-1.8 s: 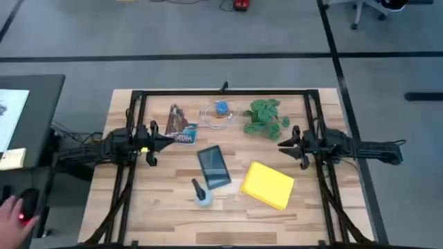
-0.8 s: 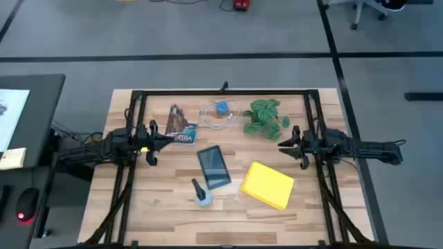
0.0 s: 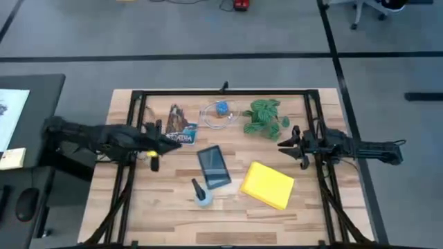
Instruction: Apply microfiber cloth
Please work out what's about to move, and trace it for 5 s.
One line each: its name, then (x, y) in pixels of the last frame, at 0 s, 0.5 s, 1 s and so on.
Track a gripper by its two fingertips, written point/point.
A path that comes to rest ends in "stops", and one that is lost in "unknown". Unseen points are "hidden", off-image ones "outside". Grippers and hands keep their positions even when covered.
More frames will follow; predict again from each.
light blue spray bottle: (202, 194) (202, 194) (202, 194) hidden hidden hidden (202, 194) (203, 198) (198, 208) (188, 215) (193, 203)
left gripper: (182, 144)/(182, 146) (176, 180)/(174, 189) (182, 184)/(176, 197) (193, 183)/(185, 196) (204, 183)/(194, 194) (203, 187)/(196, 194) (202, 189)/(197, 193) (199, 195)/(195, 199) (191, 205)/(187, 210) (182, 212)/(178, 217) (189, 200)/(184, 204)

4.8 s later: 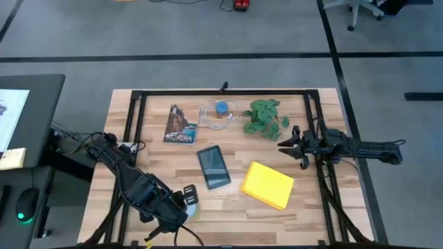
light blue spray bottle: (186, 210) (201, 195) (201, 190) (201, 188) (198, 185) (198, 186) (198, 186) (198, 186) (198, 187) (197, 187) (187, 201)
left gripper: (182, 206)/(178, 211) (196, 192)/(191, 196) (198, 185)/(190, 192) (198, 179)/(187, 191) (192, 171)/(183, 186) (179, 173)/(172, 189) (182, 177)/(174, 193) (193, 175)/(186, 191) (194, 178)/(189, 189) (194, 181)/(191, 187) (183, 193)/(180, 197)

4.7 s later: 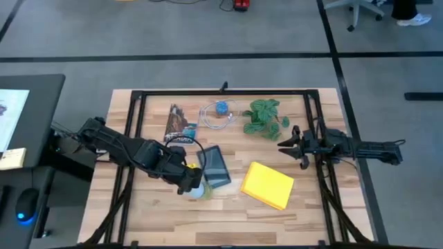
light blue spray bottle: (197, 188) (180, 209) (177, 204) (179, 202) stops
left gripper: (194, 182)/(191, 187) (176, 200)/(173, 204) (175, 197)/(172, 201) (178, 195)/(175, 199) (179, 196)/(175, 200) (180, 197)/(176, 201) (180, 198)/(175, 203) (186, 197)/(175, 204) (186, 195)/(173, 203) (187, 186)/(173, 194) (189, 155)/(181, 165)

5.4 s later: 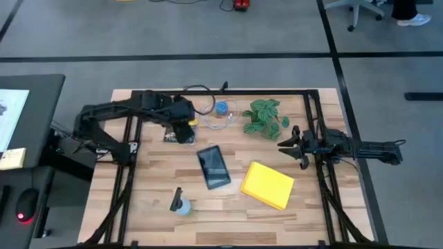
yellow microfiber cloth: (267, 185) (267, 185) (267, 185) (267, 185) (267, 185) (265, 183) (261, 178) (257, 176) (256, 174) (257, 173) (256, 170)
left gripper: (191, 129)/(188, 140) (179, 121)/(182, 130) (177, 127)/(181, 135) (179, 137)/(182, 144) (180, 140)/(182, 146) (180, 140)/(182, 146) (180, 140)/(182, 146) (180, 140)/(182, 146) (180, 140)/(183, 146) (181, 143)/(184, 149) (184, 153)/(185, 160)
right gripper: (278, 145)/(278, 149) (279, 143)/(279, 148) (275, 158)/(276, 163) (269, 178)/(271, 184) (264, 183)/(266, 190) (263, 180)/(264, 186) (260, 174)/(260, 178) (256, 171)/(257, 175) (254, 166)/(255, 172) (248, 159)/(248, 167) (235, 156)/(234, 164)

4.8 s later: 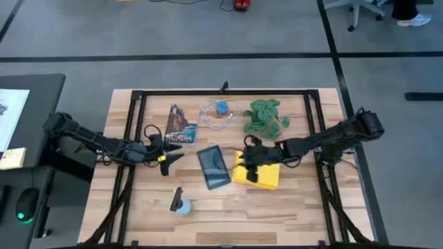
black tablet: (214, 167) (214, 167) (214, 167) (216, 168) (216, 169) (217, 169) (217, 170) (218, 171) (220, 167) (251, 154) (243, 155)
left gripper: (182, 147)/(184, 154) (187, 163)/(186, 172) (196, 168)/(195, 174) (203, 165)/(202, 172) (204, 165)/(203, 172) (205, 165)/(204, 172) (206, 166)/(205, 171) (206, 166)/(206, 171) (207, 162)/(207, 167) (199, 158)/(199, 161) (199, 158)/(199, 161)
right gripper: (239, 156)/(238, 165) (229, 155)/(226, 164) (224, 157)/(222, 166) (224, 161)/(223, 171) (224, 161)/(223, 169) (224, 160)/(222, 168) (223, 160)/(222, 166) (221, 161)/(221, 165) (223, 158)/(222, 162) (248, 150)/(247, 153) (238, 150)/(237, 153)

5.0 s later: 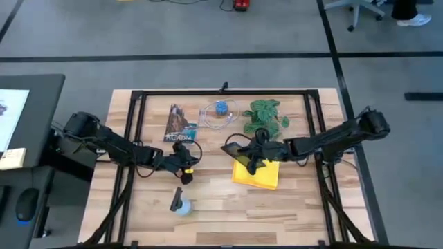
black tablet: (243, 155) (232, 156) (242, 153) (248, 157) (233, 155) (229, 155) (228, 158) (228, 157) (234, 155) (250, 154) (256, 154)
left gripper: (199, 158)/(199, 161) (200, 158)/(200, 161) (199, 158)/(199, 161) (210, 158)/(210, 162) (220, 148)/(219, 156) (225, 150)/(223, 157) (225, 156)/(225, 158) (225, 155)/(225, 158) (217, 155)/(217, 160) (187, 173)/(187, 178) (173, 193)/(173, 197)
right gripper: (238, 150)/(237, 153) (226, 151)/(225, 154) (237, 149)/(237, 151) (248, 151)/(248, 154) (233, 151)/(233, 153) (231, 152)/(230, 155) (234, 156)/(232, 161) (236, 154)/(234, 164) (238, 157)/(237, 160) (251, 156)/(250, 158) (256, 155)/(255, 157)

